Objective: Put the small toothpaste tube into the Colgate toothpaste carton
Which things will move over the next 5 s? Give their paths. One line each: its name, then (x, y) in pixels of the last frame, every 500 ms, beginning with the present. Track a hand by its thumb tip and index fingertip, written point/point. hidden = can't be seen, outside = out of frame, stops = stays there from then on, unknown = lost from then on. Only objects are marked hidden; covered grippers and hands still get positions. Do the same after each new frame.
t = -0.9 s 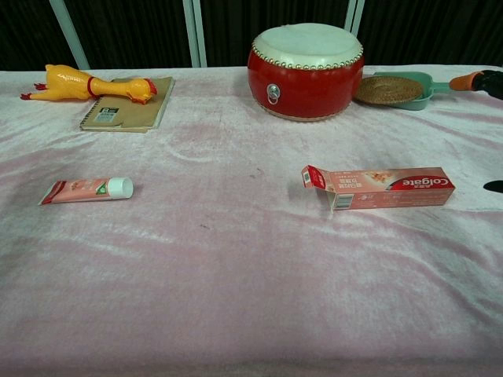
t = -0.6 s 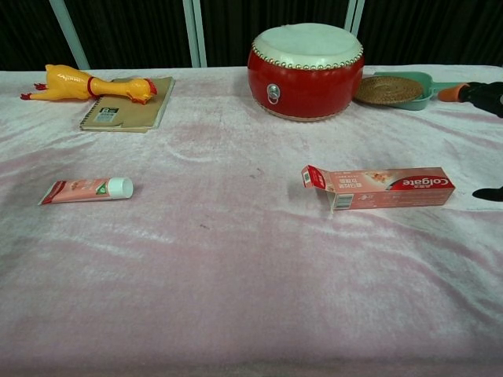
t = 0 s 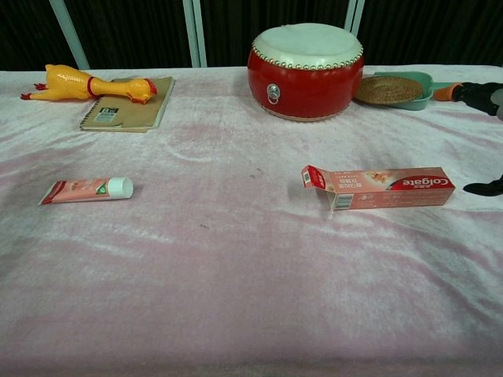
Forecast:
small pink toothpaste tube with white cap: (89, 190) (89, 190) (89, 190) (89, 190) (89, 190) (89, 190) (89, 190) (89, 190) (89, 190) (88, 189) (77, 185)
pink and red Colgate carton: (385, 188) (385, 188) (385, 188) (385, 188) (386, 186) (380, 173) (385, 143) (388, 138) stops
left robot hand: outside outside outside outside outside outside outside (42, 195)/(65, 164) (71, 205)/(92, 175) (81, 202)/(99, 177) (74, 193)/(86, 174)
right robot hand: (465, 188)/(435, 95) (456, 192)/(426, 112) (436, 200)/(410, 145) (418, 205)/(398, 167) (411, 200)/(396, 168) (406, 186)/(393, 153) (413, 159)/(401, 124) (416, 154)/(404, 118) stops

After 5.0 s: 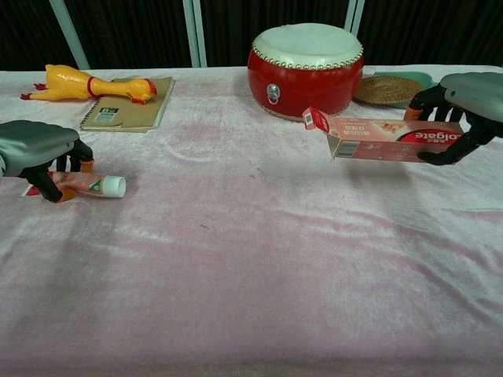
small pink toothpaste tube with white cap: (77, 185) (112, 127) (191, 39) (228, 26) (257, 20) (277, 27) hidden hidden hidden hidden hidden
pink and red Colgate carton: (391, 140) (391, 126) (370, 86) (367, 81) (364, 77) (360, 76) (359, 48) (386, 17) (401, 41) (409, 118) (403, 170)
left robot hand: (74, 193)/(86, 174) (107, 137)/(122, 117) (183, 48)/(204, 30) (214, 31)/(237, 14) (241, 23)/(264, 5) (262, 30)/(287, 11) (290, 19)/(318, 3) outside (238, 5)/(263, 0) (114, 55)/(145, 0) outside
right robot hand: (419, 156)/(406, 120) (420, 145)/(410, 107) (396, 112)/(394, 73) (394, 107)/(392, 67) (390, 103)/(390, 64) (386, 102)/(387, 63) (377, 78)/(387, 38) (390, 43)/(409, 10) (413, 76)/(428, 40) (425, 149)/(431, 111) (420, 194)/(420, 150)

